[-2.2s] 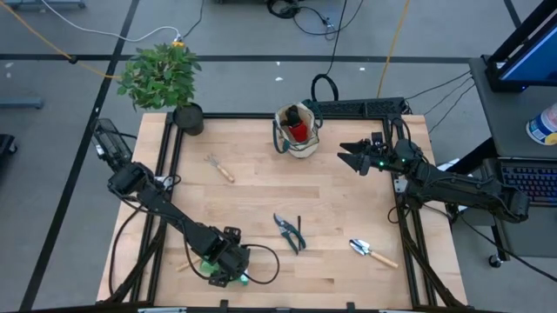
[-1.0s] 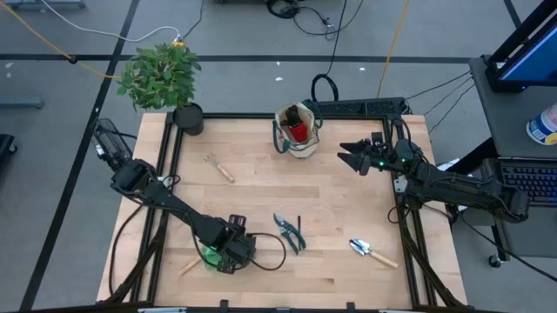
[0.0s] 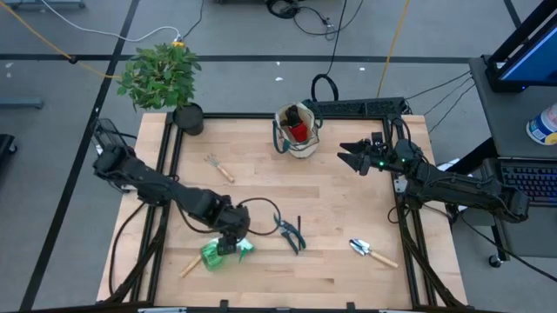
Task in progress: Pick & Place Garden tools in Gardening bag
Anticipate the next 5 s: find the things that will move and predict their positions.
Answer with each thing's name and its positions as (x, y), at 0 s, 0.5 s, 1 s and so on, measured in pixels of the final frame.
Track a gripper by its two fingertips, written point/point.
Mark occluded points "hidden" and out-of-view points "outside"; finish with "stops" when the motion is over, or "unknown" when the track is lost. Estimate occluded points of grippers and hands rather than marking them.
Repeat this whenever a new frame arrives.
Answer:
green spray bottle: (223, 251) (222, 251) (221, 251) (220, 250) (218, 248) (215, 238) (213, 235) (246, 213) (286, 159) (300, 129) (301, 124)
robot's left gripper: (232, 222)/(233, 238) (224, 223)/(229, 240) (222, 226)/(228, 247) (220, 229)/(225, 249) (223, 233)/(227, 244) (225, 227)/(228, 235) (217, 223)/(221, 230) (270, 211)/(270, 218) (296, 127)/(295, 133) (317, 97)/(317, 102) (323, 92)/(325, 97)

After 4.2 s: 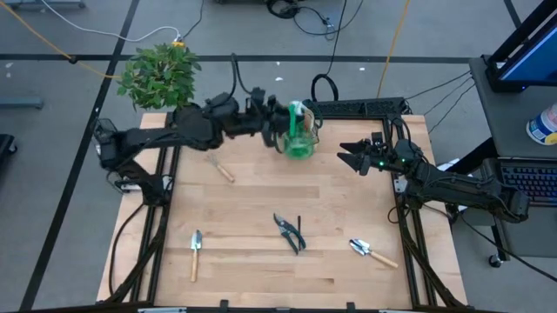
green spray bottle: (298, 133) (300, 127) (302, 121) (303, 117) (298, 117) (301, 122) (301, 127) (302, 130) (304, 133) (306, 136) (306, 138)
robot's left gripper: (304, 110)/(304, 116) (326, 92)/(327, 97) (320, 95)/(322, 100) (310, 96)/(313, 101) (304, 96)/(308, 101) (308, 101)/(312, 107) (308, 109)/(312, 115) (302, 117)/(306, 124) (305, 116)/(308, 123) (306, 120)/(309, 128) (284, 135)/(287, 145)

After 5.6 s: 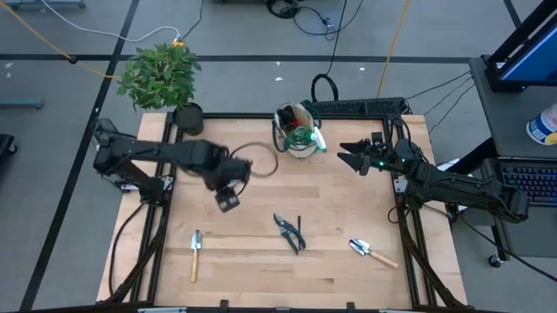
narrow trowel with wooden handle: (195, 256) hidden hidden hidden (195, 256) (195, 256) (195, 256) (195, 256) (197, 256) (220, 249) (233, 245)
robot's left gripper: (220, 184)/(226, 195) (193, 213)/(202, 223) (186, 247)/(196, 255) (185, 253)/(189, 265) (191, 256)/(180, 265) (199, 257)/(188, 262) (199, 257)/(187, 261) (199, 258)/(190, 261) (204, 262)/(201, 264) (228, 254)/(226, 257) (255, 248)/(253, 252)

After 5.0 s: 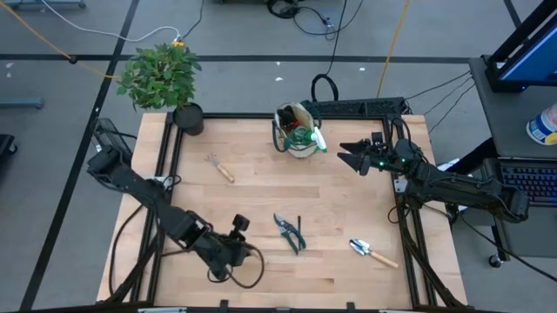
narrow trowel with wooden handle: (233, 245) (260, 214) (286, 184) (292, 125) (301, 100) (303, 100) (302, 100) (301, 101) (301, 105) (300, 113) (300, 118)
robot's left gripper: (255, 248)/(253, 252) (281, 234)/(280, 239) (303, 181)/(304, 186) (305, 113)/(306, 117) (309, 89)/(311, 91) (306, 93)/(308, 96) (303, 92)/(305, 94) (304, 92)/(306, 94) (307, 101)/(309, 104) (303, 110)/(306, 114) (307, 108)/(310, 112)

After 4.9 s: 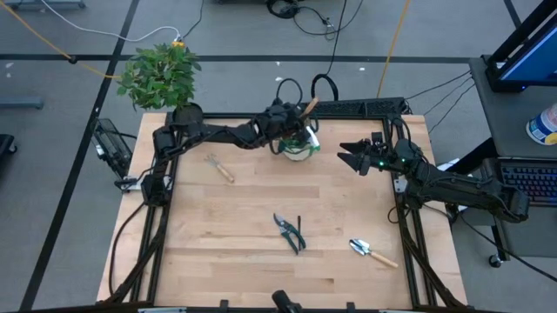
robot's left gripper: (306, 110)/(309, 113) (306, 106)/(313, 114) (304, 121)/(309, 134) (245, 159)/(248, 168) (226, 168)/(234, 171) (222, 166)/(229, 166) (214, 171)/(221, 171) (221, 170)/(228, 169) (220, 175)/(227, 174) (220, 176)/(223, 176) (226, 181)/(230, 181)

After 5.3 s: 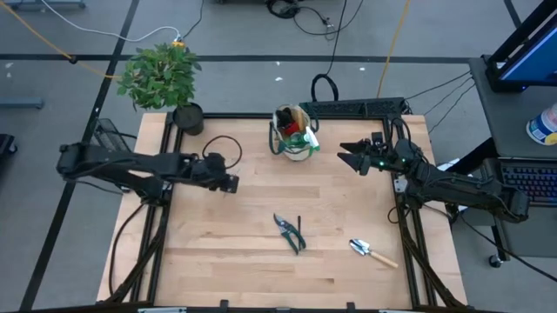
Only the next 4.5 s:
hand rake with wooden handle: (222, 177) (252, 183) (263, 183) (279, 184) (289, 188) (290, 195) (289, 194) stops
robot's left gripper: (232, 182)/(235, 183) (252, 189)/(253, 191) (265, 187)/(265, 187) (276, 188)/(276, 188) (294, 193)/(295, 193) (289, 204)/(291, 203) (288, 199)/(290, 198) stops
robot's right gripper: (338, 153)/(340, 145) (339, 150)/(341, 142) (350, 139)/(346, 131) (358, 156)/(349, 140) (365, 132)/(362, 122) (341, 163)/(340, 145) (316, 188)/(324, 162) (304, 194)/(312, 171) (299, 199)/(306, 177) (301, 195)/(308, 174)

